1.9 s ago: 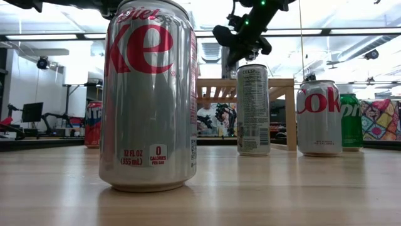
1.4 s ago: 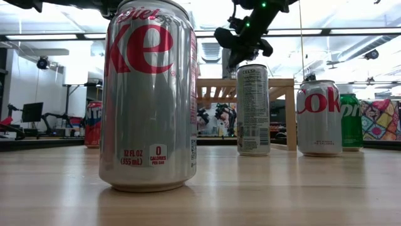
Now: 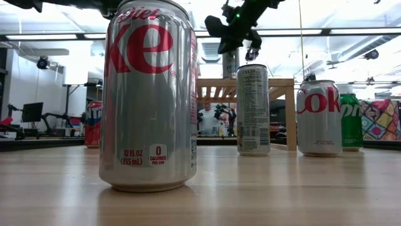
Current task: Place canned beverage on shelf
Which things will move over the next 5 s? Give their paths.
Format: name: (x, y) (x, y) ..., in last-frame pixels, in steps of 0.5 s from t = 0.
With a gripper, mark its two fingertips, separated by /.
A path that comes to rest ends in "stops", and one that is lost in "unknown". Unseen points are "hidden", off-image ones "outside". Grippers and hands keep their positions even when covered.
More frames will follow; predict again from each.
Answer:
robot's right gripper: (219, 52)/(219, 52) (223, 53)/(224, 53) (220, 44)/(220, 44) (237, 64)/(237, 64) (234, 74)/(234, 74) (228, 74)/(228, 74) (223, 65)/(223, 65) (224, 65)/(224, 65) (220, 65)/(220, 65) (230, 73)/(231, 73) (231, 72)/(231, 72)

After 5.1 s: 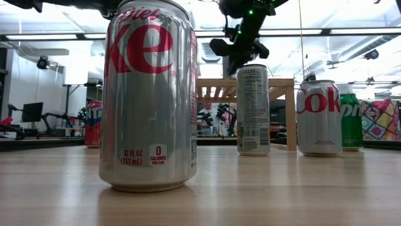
robot's left gripper: (144, 5)/(143, 1) (147, 8)/(146, 4) outside outside (141, 25)/(118, 6) (152, 59)/(122, 42) (156, 78)/(124, 63) (156, 94)/(125, 81) (153, 89)/(128, 76) (144, 27)/(118, 8) (149, 16)/(133, 8)
robot's right gripper: (231, 72)/(231, 72) (228, 37)/(228, 37) outside outside outside outside outside outside (247, 1)/(247, 1) stops

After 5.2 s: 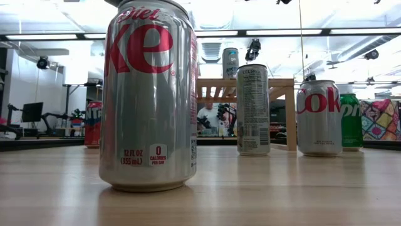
robot's left gripper: (151, 28)/(139, 23) (158, 36)/(147, 30) (157, 38)/(148, 29) (154, 43)/(145, 34) (153, 48)/(144, 40) (155, 50)/(144, 40) (157, 46)/(147, 37) (156, 24)/(150, 13) outside (140, 9)/(139, 9) (145, 38)/(145, 38)
robot's right gripper: outside outside outside outside outside outside outside outside outside (223, 6)/(223, 6) (215, 28)/(215, 28)

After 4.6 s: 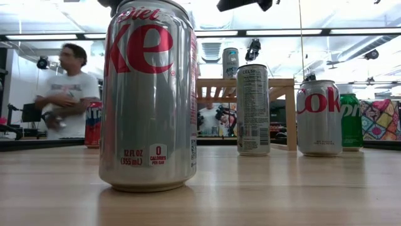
robot's left gripper: (140, 17)/(140, 17) (145, 43)/(145, 43) (148, 44)/(148, 44) (149, 45)/(149, 45) (152, 56)/(152, 56) (152, 58)/(152, 58) (146, 60)/(146, 60) (148, 60)/(148, 60) (150, 58)/(150, 58) (151, 56)/(151, 56) (144, 64)/(144, 64)
robot's right gripper: (218, 11)/(218, 11) (215, 29)/(215, 29) (215, 29)/(215, 29) (215, 30)/(215, 30) (215, 30)/(215, 30) (215, 30)/(215, 30) (215, 30)/(215, 30) (215, 30)/(215, 30) (215, 30)/(215, 30) (215, 30)/(215, 30) (213, 41)/(213, 41)

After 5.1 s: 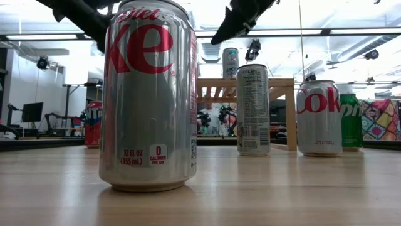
robot's left gripper: (144, 64)/(144, 64) (150, 56)/(150, 56) (149, 60)/(149, 60) (158, 65)/(158, 65) (155, 69)/(155, 69) (148, 65)/(148, 65) (141, 68)/(141, 68) (144, 66)/(144, 66) (152, 60)/(152, 60) (157, 67)/(157, 67) (153, 71)/(153, 71)
robot's right gripper: (213, 45)/(213, 45) (202, 34)/(202, 34) (199, 28)/(199, 28) stops

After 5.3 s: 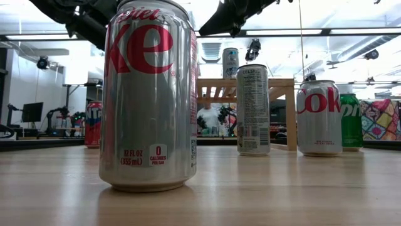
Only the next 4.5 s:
robot's left gripper: (147, 68)/(147, 68) (150, 67)/(150, 67) (151, 69)/(151, 69) (158, 66)/(158, 66) (157, 72)/(157, 72) (156, 73)/(156, 73) (159, 66)/(159, 66) stops

